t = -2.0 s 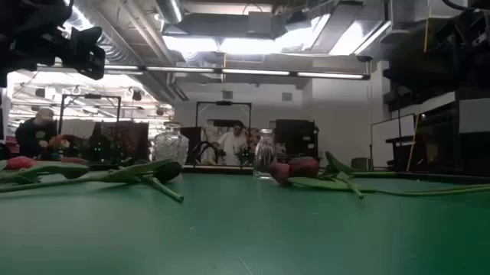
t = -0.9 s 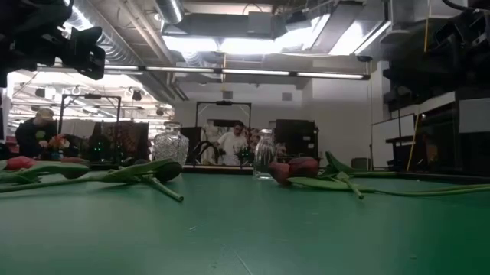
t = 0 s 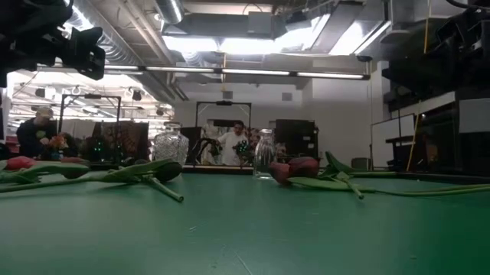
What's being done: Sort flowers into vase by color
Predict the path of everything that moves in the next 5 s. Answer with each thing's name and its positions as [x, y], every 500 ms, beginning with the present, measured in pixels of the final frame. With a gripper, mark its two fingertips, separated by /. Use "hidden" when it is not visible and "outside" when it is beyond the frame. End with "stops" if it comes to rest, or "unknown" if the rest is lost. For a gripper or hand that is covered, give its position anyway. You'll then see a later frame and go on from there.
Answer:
pink tulip: [335, 179] [335, 179] [335, 179] [335, 179] [335, 179] [335, 179] [335, 179] [335, 179] [335, 179] [335, 179] [325, 179]
robot's left gripper: [101, 31]/[74, 13] outside outside outside outside outside outside [142, 13]/outside [146, 24]/[145, 3] stops
robot's right gripper: [388, 66]/[382, 73] [390, 23]/[384, 37] [398, 10]/[392, 25] outside/[394, 4] outside [355, 16]/[353, 21] [356, 57]/[349, 60] [365, 107]/[351, 112] [360, 146]/[344, 147] [360, 169]/[345, 169] [357, 173]/[355, 172]

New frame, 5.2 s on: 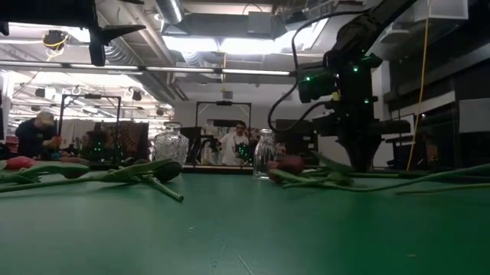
dark purple tulip: [322, 166] [315, 141] [277, 51] [238, 10] [207, 21] [194, 36] [193, 43] [190, 47] [186, 51] [186, 52] [185, 56]
robot's right gripper: [362, 172]/[361, 172] [353, 148]/[353, 148] [266, 55]/[266, 55] [226, 12]/[226, 12] [193, 26]/[193, 27] [186, 47]/[186, 47] [189, 54]/[189, 54] [184, 61]/[184, 61] [180, 61]/[180, 62] [180, 61]/[180, 62] [179, 68]/[180, 68]

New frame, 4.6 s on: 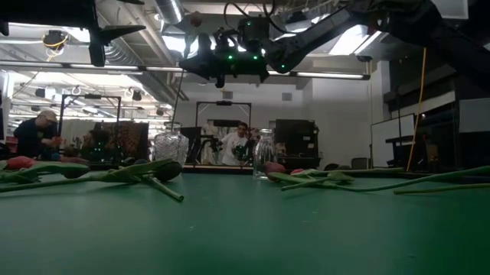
dark purple tulip: [186, 52] [185, 57] [185, 60] [182, 61] [180, 42] [177, 23] [174, 14] [170, 12] [175, 14] stops
robot's left gripper: [147, 27]/[145, 6] [147, 27]/[145, 6] [147, 27]/[145, 6] [147, 29]/[145, 7] [148, 45]/[150, 26] [161, 45]/[168, 34] [174, 38]/[179, 26] [185, 42]/[188, 31] [181, 32]/[182, 30] stops
robot's right gripper: [180, 62]/[180, 62] [179, 68]/[180, 69] [177, 72]/[178, 73] [176, 71]/[176, 71] [173, 53]/[173, 53] [173, 29]/[173, 29] [174, 12]/[174, 12] [171, 7]/[171, 8] [175, 14]/[175, 14] stops

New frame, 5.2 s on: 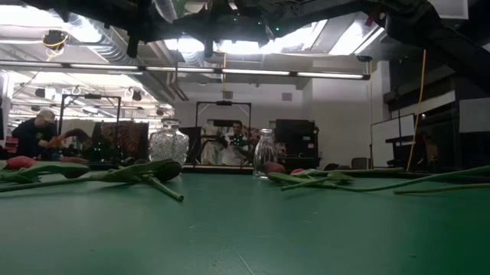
dark purple tulip: [178, 17] [173, 21] [170, 20] [170, 32] [173, 47] [182, 67] [174, 76] [181, 81] [188, 86] [193, 83] [194, 82]
robot's left gripper: [181, 36]/[181, 36] [175, 40]/[175, 40] [173, 37]/[173, 37] [171, 56]/[171, 56] [176, 71]/[176, 71] [182, 92]/[182, 92] [175, 97]/[175, 97] [175, 99]/[177, 98] [169, 91]/[175, 90] [165, 66]/[170, 60] [161, 45]/[166, 35]
robot's right gripper: [173, 17]/[173, 18] [185, 14]/[183, 23] outside outside outside outside outside outside outside outside outside

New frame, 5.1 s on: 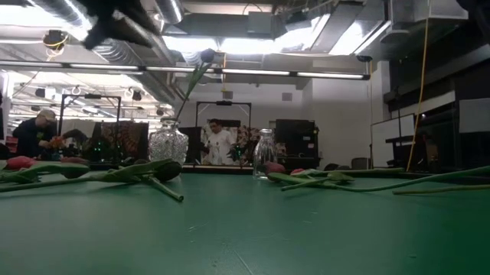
dark purple tulip: [51, 170] [51, 170] [51, 170] [51, 170] [51, 170] [54, 169] [85, 152] [140, 77] [152, 55] [165, 34] [175, 17]
robot's left gripper: [152, 49]/[158, 40] [90, 91]/[105, 87] [42, 114]/[61, 113] [19, 138]/[39, 139] outside/[17, 168] [4, 188]/[14, 188] [52, 164]/[53, 164] [146, 77]/[146, 76] [159, 44]/[159, 44] [161, 42]/[161, 42] [179, 36]/[179, 36]

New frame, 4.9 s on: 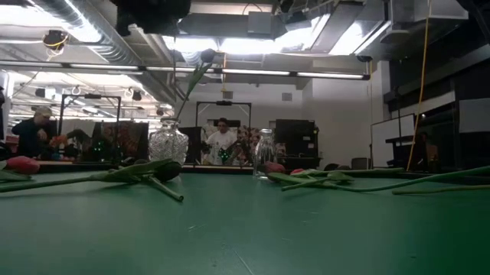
dark purple tulip: [175, 15] [173, 25] [171, 37] [168, 52] [169, 65] [170, 79] [168, 85] stops
robot's left gripper: [178, 34]/[179, 34] [177, 48]/[177, 48] [174, 62]/[174, 62] [169, 77]/[171, 77] [169, 77]/[174, 77] [166, 82]/[171, 82] [159, 76]/[166, 76] [170, 64]/[175, 58] [182, 61]/[186, 54] [187, 60]/[190, 52] [189, 59]/[193, 50]
robot's right gripper: outside outside outside outside outside outside outside outside outside outside [306, 31]/[311, 37]

